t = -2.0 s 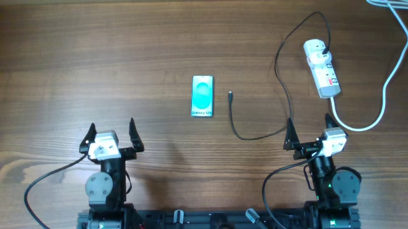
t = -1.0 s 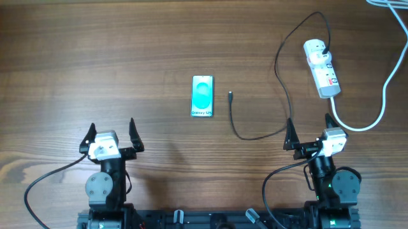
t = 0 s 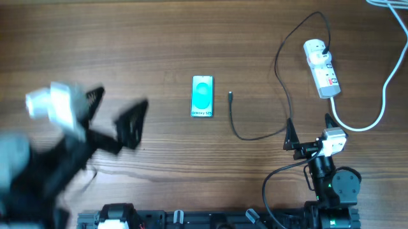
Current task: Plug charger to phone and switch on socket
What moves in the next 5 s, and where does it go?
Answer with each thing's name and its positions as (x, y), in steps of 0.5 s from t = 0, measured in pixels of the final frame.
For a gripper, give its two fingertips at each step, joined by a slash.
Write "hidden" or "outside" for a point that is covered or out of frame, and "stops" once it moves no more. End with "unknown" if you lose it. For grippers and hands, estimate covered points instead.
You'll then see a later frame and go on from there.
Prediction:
robot's left gripper: (106, 84)/(146, 96) (163, 79)/(197, 72) (185, 82)/(216, 78) (190, 96)/(218, 94) (191, 97)/(219, 96) (191, 96)/(218, 97) (190, 95)/(218, 96) (188, 96)/(216, 97) (190, 96)/(214, 97) stops

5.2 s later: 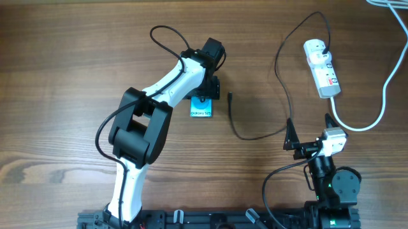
phone with teal screen: (201, 96) (200, 100) (200, 101) (201, 102) (200, 102) (200, 104) stops
robot's left gripper: (192, 96)/(213, 97) (191, 99)/(210, 100) (192, 99)/(211, 100) (192, 101)/(211, 102) (190, 104)/(212, 104) (191, 105)/(211, 105) (194, 98)/(216, 97) (186, 101)/(215, 101) (184, 106)/(212, 106) (186, 106)/(212, 105) (188, 105)/(210, 105)

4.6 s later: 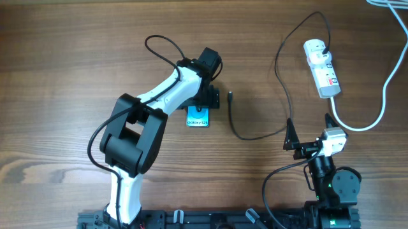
robot's left gripper: (186, 106)/(212, 106) (188, 105)/(210, 105) (189, 107)/(209, 107) (191, 109)/(211, 109) (190, 106)/(210, 102) (193, 107)/(217, 106) (194, 104)/(219, 101) (194, 106)/(214, 104) (190, 105)/(211, 106) (191, 106)/(212, 107) (189, 104)/(217, 105)

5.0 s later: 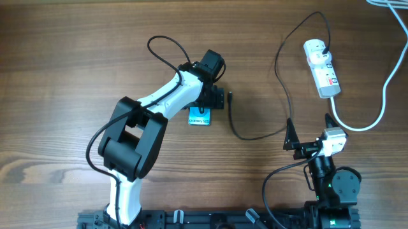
phone with teal screen: (200, 104) (200, 104) (200, 104) (202, 105) (203, 108) (204, 111) (203, 114) (201, 115) stops
robot's left gripper: (189, 104)/(217, 105) (188, 102)/(215, 104) (190, 105)/(215, 105) (191, 105)/(213, 106) (191, 107)/(212, 108) (197, 106)/(216, 103) (192, 115)/(212, 116) (189, 111)/(217, 112) (186, 113)/(214, 114) (188, 114)/(212, 115) (190, 116)/(210, 116)

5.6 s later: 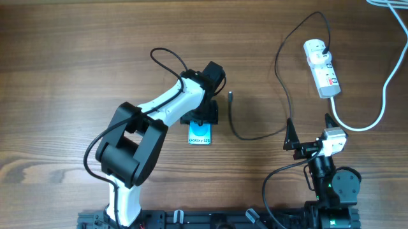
robot's left gripper: (191, 122)/(211, 123) (192, 121)/(211, 121) (194, 118)/(214, 118) (191, 117)/(216, 117) (191, 117)/(217, 117) (185, 120)/(209, 120) (184, 121)/(212, 120) (187, 120)/(207, 119) (182, 124)/(202, 122) (186, 122)/(205, 119) (190, 124)/(208, 119)

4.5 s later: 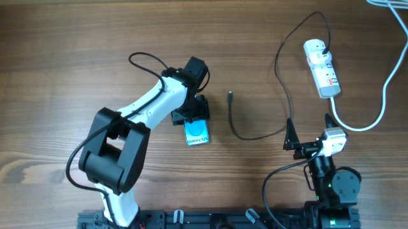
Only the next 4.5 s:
phone with teal screen: (195, 124) (199, 126) (200, 125) (201, 121) (207, 114) (207, 114) (207, 114) (209, 110) (212, 102) (214, 95)
robot's left gripper: (186, 122)/(205, 119) (190, 124)/(208, 119) (191, 123)/(209, 117) (191, 121)/(208, 114) (191, 119)/(215, 116) (191, 111)/(217, 104) (195, 112)/(218, 108) (198, 112)/(215, 109) (198, 111)/(215, 105) (207, 94)/(216, 79)

